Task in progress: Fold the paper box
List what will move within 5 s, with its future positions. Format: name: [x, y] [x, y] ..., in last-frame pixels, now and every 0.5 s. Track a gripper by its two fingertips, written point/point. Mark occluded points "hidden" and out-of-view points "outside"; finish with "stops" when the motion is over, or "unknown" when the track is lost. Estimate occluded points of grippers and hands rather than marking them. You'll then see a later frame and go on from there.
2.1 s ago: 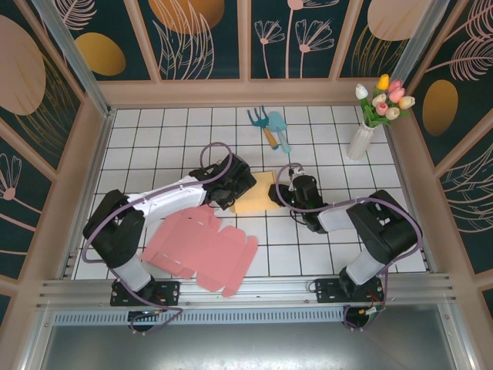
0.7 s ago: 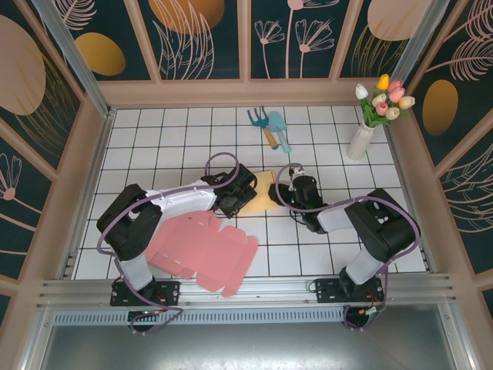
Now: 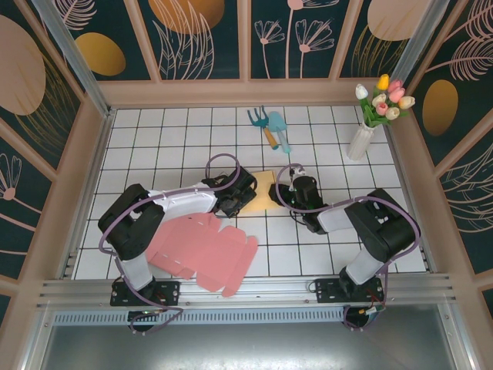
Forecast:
robot's right gripper: [272, 187]/[280, 188] [274, 191]/[282, 192] [274, 196]/[283, 197] [274, 198]/[282, 199] [273, 199]/[280, 200] [273, 200]/[280, 201] [274, 198]/[280, 198] [272, 194]/[278, 194] [275, 193]/[281, 194] [277, 195]/[282, 196] [279, 188]/[281, 188]

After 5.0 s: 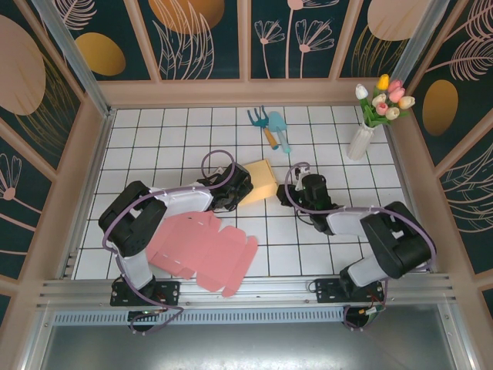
robot's left gripper: [234, 199]/[245, 188] [234, 197]/[246, 186] [233, 196]/[246, 185] [223, 193]/[241, 185] [216, 153]/[235, 152] [237, 165]/[249, 166] [247, 163]/[257, 164] [241, 154]/[254, 154] [235, 170]/[247, 168] [239, 152]/[253, 150] [218, 173]/[233, 169]
robot's right gripper: [279, 188]/[281, 188] [277, 188]/[279, 189] [276, 187]/[278, 187] [275, 185]/[277, 186] [275, 191]/[277, 192] [273, 187]/[274, 187] [270, 179]/[271, 180] [281, 182]/[282, 182] [260, 200]/[261, 201] [247, 196]/[249, 197] [275, 182]/[286, 183]

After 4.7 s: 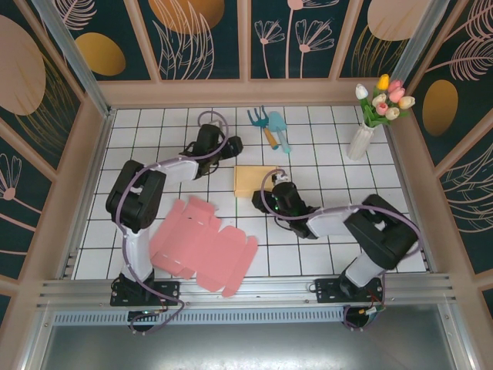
yellow paper box: [256, 181] [256, 181] [277, 171] [290, 165] stops
pink paper box blank: [200, 246] [200, 246] [200, 246] [200, 246] [200, 246] [200, 246] [202, 247] [218, 242] [253, 224] [257, 217] [261, 210]
robot's left gripper: [222, 147]/[238, 143] [229, 182]/[243, 179] [260, 168]/[270, 166] [257, 167]/[271, 165] [181, 177]/[202, 171] [161, 196]/[178, 189] [164, 199]/[181, 193] [168, 200]/[185, 193] [186, 205]/[209, 201] [223, 203]/[230, 203] [223, 191]/[224, 191]
robot's right gripper: [256, 194]/[264, 195] [275, 181]/[286, 182] [296, 167]/[305, 170] [306, 157]/[317, 160] [253, 187]/[264, 183] [196, 198]/[204, 192] [197, 203]/[201, 200] [233, 194]/[234, 194] [283, 189]/[284, 189] [300, 190]/[301, 190] [292, 177]/[306, 174]

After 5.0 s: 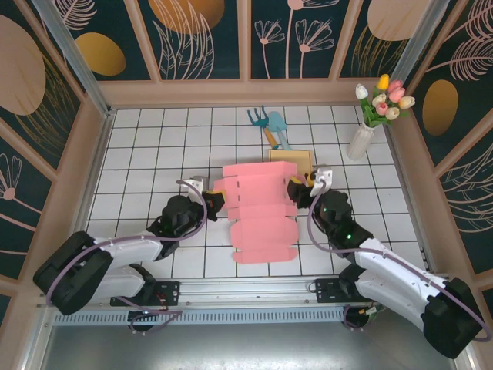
pink paper box blank: [261, 210] [256, 207] [251, 205] [248, 205] [247, 206] [247, 201] [247, 204] [246, 208] [246, 212] stops
robot's left gripper: [224, 192]/[224, 192] [212, 186]/[213, 187] [209, 188]/[210, 188] [210, 189]/[210, 189] [207, 188]/[208, 189] [201, 174]/[204, 175] [214, 170]/[218, 170] [219, 169]/[225, 172] [223, 172]/[229, 177] [230, 176]/[236, 182] [236, 182]/[238, 184]
robot's right gripper: [292, 177]/[306, 175] [260, 151]/[271, 138] [256, 169]/[259, 153] [260, 169]/[260, 160] [263, 172]/[263, 171] [269, 167]/[269, 167] [273, 175]/[273, 174] [273, 178]/[273, 177] [270, 182]/[270, 181] [270, 182]/[270, 182] [270, 177]/[270, 177]

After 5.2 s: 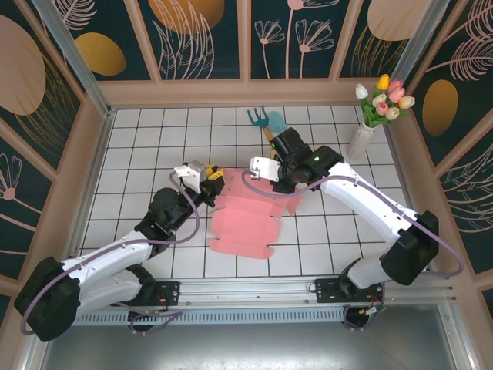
pink paper box blank: [249, 210] [250, 209] [249, 211] [253, 204] [246, 201] [247, 200] [248, 202] [249, 204] [251, 202] [260, 206] [273, 209]
robot's left gripper: [217, 167]/[223, 171] [210, 158]/[220, 162] [201, 152]/[212, 154] [227, 160]/[235, 164] [229, 157]/[238, 161] [193, 154]/[208, 154] [222, 176]/[232, 182] [217, 173]/[231, 176] [229, 181]/[236, 183] [225, 181]/[233, 183] [196, 182]/[207, 183]
robot's right gripper: [273, 179]/[273, 178] [275, 179]/[275, 178] [274, 180]/[274, 180] [277, 175]/[277, 174] [274, 176]/[274, 176] [276, 172]/[277, 172] [277, 176]/[277, 175] [277, 177]/[277, 177] [278, 174]/[279, 174] [283, 178]/[283, 177] [288, 175]/[288, 174]

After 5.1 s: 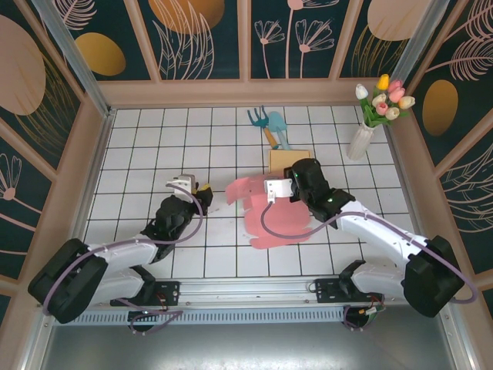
pink paper box blank: [276, 210] [269, 206] [266, 205] [267, 206] [268, 207] [268, 206] [269, 205] [265, 204] [261, 203] [259, 201] [258, 201]
robot's left gripper: [198, 184]/[209, 185] [209, 188]/[219, 192] [214, 194]/[223, 198] [222, 196]/[229, 200] [230, 196]/[237, 201] [235, 198]/[243, 204] [240, 191]/[248, 197] [239, 185]/[249, 190] [239, 180]/[245, 181] [234, 177]/[237, 177] [231, 176]/[240, 177]
robot's right gripper: [287, 173]/[287, 172] [274, 167]/[274, 167] [271, 171]/[271, 170] [273, 175]/[273, 174] [273, 174]/[273, 174] [273, 175]/[273, 175] [274, 175]/[274, 174] [276, 176]/[276, 175] [276, 176]/[276, 175] [271, 176]/[271, 176] [271, 177]/[271, 176]

